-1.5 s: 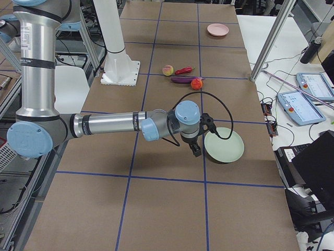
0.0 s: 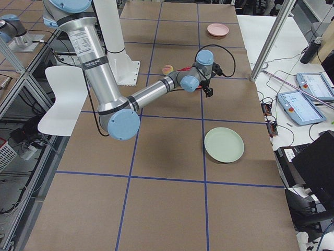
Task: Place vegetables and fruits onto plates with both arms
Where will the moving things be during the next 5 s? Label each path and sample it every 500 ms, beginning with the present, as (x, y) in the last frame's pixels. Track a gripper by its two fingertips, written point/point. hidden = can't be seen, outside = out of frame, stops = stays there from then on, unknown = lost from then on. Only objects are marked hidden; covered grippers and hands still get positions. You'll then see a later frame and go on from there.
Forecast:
red pomegranate: (197, 84) (197, 84) (197, 84) (197, 84) (197, 84) (197, 84) (203, 88) (214, 106) (222, 119) (221, 125) (220, 130)
robot's right gripper: (198, 86)/(207, 96) (193, 74)/(200, 83) (192, 74)/(199, 81) (193, 76)/(200, 82) (193, 79)/(200, 85) (194, 82)/(199, 87) (199, 80)/(205, 85) (212, 92)/(219, 99) (220, 124)/(228, 132) (218, 135)/(227, 144) (219, 107)/(227, 119)

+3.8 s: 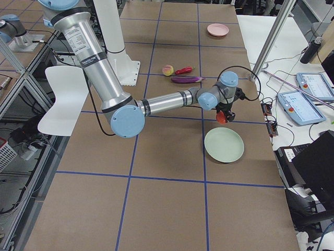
red pomegranate: (222, 117) (221, 123) (220, 129) (220, 132) stops
yellow-pink peach: (168, 70) (168, 70) (168, 70) (168, 70) (168, 70) (168, 70) (168, 70) (168, 70) (172, 68) (176, 66) (180, 63)
robot's right gripper: (218, 112)/(226, 120) (218, 136)/(227, 145) (220, 119)/(229, 131) (208, 84)/(213, 96) (186, 64)/(188, 73) (173, 61)/(174, 68) (170, 61)/(171, 68) (169, 65)/(170, 71) (169, 68)/(170, 74) (169, 68)/(170, 73) (181, 61)/(183, 68)

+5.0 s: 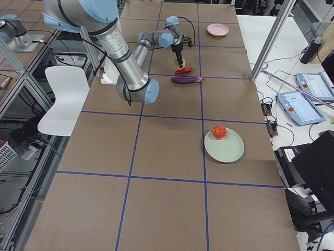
yellow-pink peach: (180, 63) (197, 88) (213, 112) (230, 136) (222, 147) (218, 151) stops
robot's left gripper: outside/(171, 0) outside/(171, 0) outside/(171, 0) outside/(171, 0) outside/(171, 1) outside/(172, 0) outside outside (188, 0)/(188, 3) (194, 14)/(195, 17) (191, 40)/(193, 44)
robot's right gripper: (181, 61)/(183, 68) (206, 70)/(211, 78) (227, 102)/(234, 112) (227, 131)/(235, 142) (222, 143)/(229, 156) (225, 136)/(232, 149) (222, 137)/(228, 152) (195, 148)/(198, 165) (179, 152)/(181, 170) stops

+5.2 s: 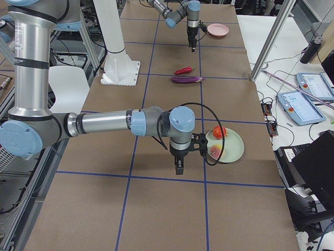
red chili pepper: (184, 71) (184, 71) (185, 69) (186, 66) (203, 48) (210, 39) (213, 36) (215, 32) stops
robot's left gripper: (190, 49)/(193, 54) (186, 65)/(190, 71) (185, 69)/(188, 75) (189, 66)/(190, 69) (206, 49)/(207, 52) (218, 32)/(217, 35) (218, 28)/(217, 30) (219, 25)/(217, 30) (213, 38)/(213, 43) (199, 62)/(201, 68) (185, 73)/(187, 81)

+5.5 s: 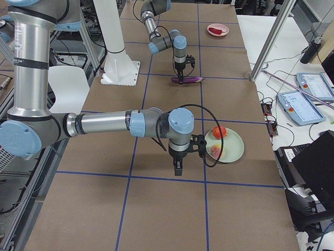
purple eggplant: (187, 80) (193, 74) (200, 68) (207, 58) (216, 39) (225, 19) (223, 25) (221, 29) stops
robot's left gripper: (180, 78)/(182, 84) (180, 79)/(181, 85) (185, 76)/(186, 79) (203, 58)/(203, 61) (215, 34)/(214, 36) (218, 19)/(216, 21) (216, 25)/(214, 27) (216, 25)/(213, 30) (214, 18)/(211, 23) (199, 5)/(197, 9) outside/(183, 1)

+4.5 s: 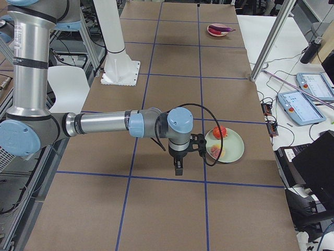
robot's left gripper: (199, 5)/(197, 9) outside/(183, 1) outside outside/(176, 0) stops

